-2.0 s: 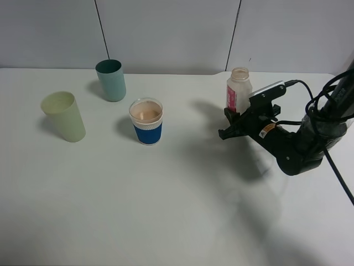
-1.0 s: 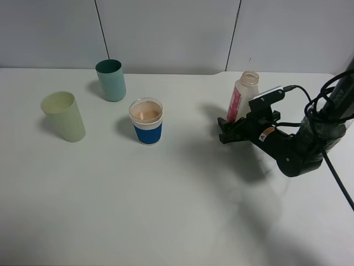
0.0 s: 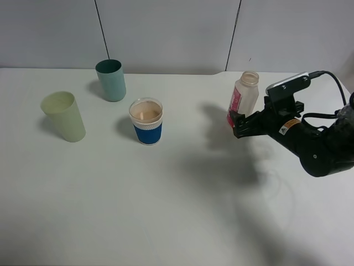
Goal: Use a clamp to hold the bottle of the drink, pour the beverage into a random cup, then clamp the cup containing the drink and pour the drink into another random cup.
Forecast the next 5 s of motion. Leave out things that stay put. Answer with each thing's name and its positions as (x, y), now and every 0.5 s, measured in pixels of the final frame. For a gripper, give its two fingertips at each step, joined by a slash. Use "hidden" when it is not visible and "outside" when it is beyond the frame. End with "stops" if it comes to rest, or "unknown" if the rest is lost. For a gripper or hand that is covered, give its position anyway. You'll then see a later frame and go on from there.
right gripper: (231, 112)/(266, 106) (249, 95)/(291, 88) (274, 67)/(326, 57) (289, 57)/(349, 52) (320, 23)/(353, 22) (301, 34)/(349, 24) (311, 79)/(353, 65) outside outside outside outside

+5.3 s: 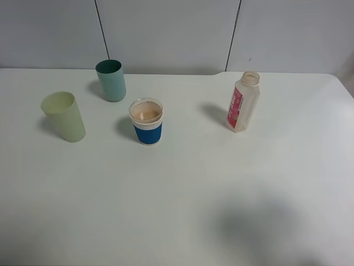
left gripper: outside outside outside outside outside outside outside (63, 91)/(28, 86) (94, 106)/(57, 99) (123, 123)/(85, 112) (133, 137)/(97, 124)

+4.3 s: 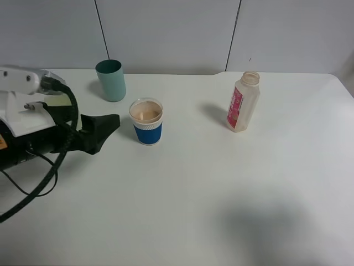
clear cup with blue sleeve: (147, 121) (147, 121) (147, 121) (147, 121) (147, 121) (147, 121) (147, 121) (149, 121) (151, 120) (153, 119) (155, 119)
left gripper: (119, 119)/(81, 110) (131, 130)/(93, 118) (137, 146)/(102, 132) (144, 145)/(110, 130) (151, 143)/(118, 128) (161, 145)/(127, 129) (169, 138)/(135, 123) (175, 133)/(141, 119) (175, 131)/(142, 118) (174, 129)/(144, 117) (173, 127)/(145, 117)

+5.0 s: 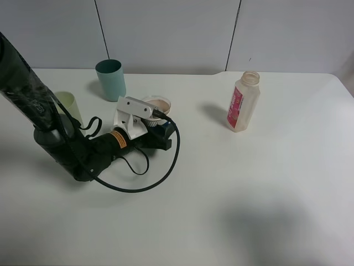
clear cup with blue sleeve: (155, 119) (155, 99) (154, 85) (144, 76) (124, 58) (100, 57) (74, 49) (55, 46) (36, 43) (22, 45) (12, 50)
left gripper: (173, 127)/(145, 117) (177, 107)/(145, 97) (177, 92)/(144, 83) (167, 84)/(134, 74) (147, 69)/(114, 59) (124, 66)/(90, 56) (98, 58)/(64, 49) (80, 55)/(45, 46) (61, 53)/(26, 43) (47, 56)/(14, 45) (37, 62)/(6, 50)

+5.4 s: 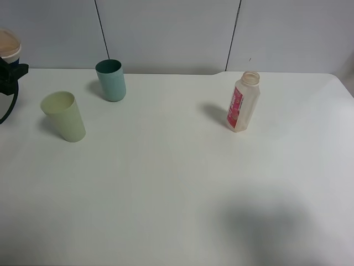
clear cup with blue sleeve: (4, 54) (11, 65) (9, 70) (16, 67) (17, 67) (17, 68) (20, 73) (22, 76) (30, 78) stops
left gripper: (28, 67)/(0, 54) (33, 78)/(0, 64) (32, 83)/(1, 67) (42, 79)/(5, 62) (42, 79)/(5, 62) (42, 80)/(6, 63) (45, 85)/(9, 66) (47, 88)/(11, 67) (53, 90)/(18, 66) stops

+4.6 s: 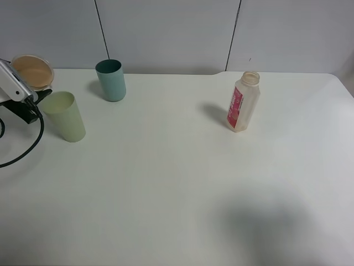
clear cup with blue sleeve: (29, 78) (29, 78) (29, 78) (28, 78) (27, 77) (27, 76) (26, 74) (26, 71) stops
left gripper: (52, 90)/(17, 65) (52, 90)/(17, 63) (51, 90)/(17, 62) (50, 90)/(18, 61) (48, 89)/(17, 59) (46, 89)/(17, 58) (44, 87)/(18, 55) (43, 85)/(17, 51) (43, 83)/(17, 49) (43, 85)/(21, 48) (43, 86)/(24, 48)

